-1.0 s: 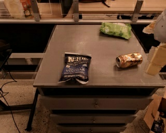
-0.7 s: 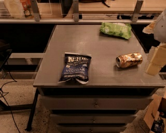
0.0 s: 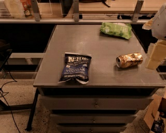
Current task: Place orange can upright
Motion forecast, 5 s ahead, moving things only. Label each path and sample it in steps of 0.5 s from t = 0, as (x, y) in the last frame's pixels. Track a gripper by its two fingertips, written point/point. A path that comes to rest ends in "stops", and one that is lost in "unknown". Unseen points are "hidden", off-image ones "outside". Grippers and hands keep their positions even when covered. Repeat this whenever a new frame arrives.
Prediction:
orange soda can: (129, 60) (129, 60) (129, 60) (129, 60) (129, 60) (129, 60) (129, 61) (132, 56) (134, 51) (129, 46) (125, 41)
robot gripper: (148, 69)/(143, 28) (148, 68)/(137, 32) (146, 71)/(131, 38) (141, 74)/(124, 43) (134, 76)/(119, 47) (129, 74)/(120, 52) (126, 70)/(121, 55) (127, 65)/(123, 50) (129, 59)/(125, 45) (124, 53)/(123, 39) (120, 46)/(121, 34)

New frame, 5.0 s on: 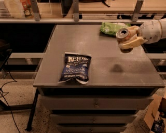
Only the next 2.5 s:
orange soda can: (125, 41) (123, 42) (125, 46) (126, 49) (127, 51) (127, 52)
robot gripper: (120, 46)/(121, 34) (118, 46)/(120, 35) (120, 49)/(122, 39) (123, 53)/(124, 42) (125, 58)/(127, 44) (127, 62)/(128, 46)

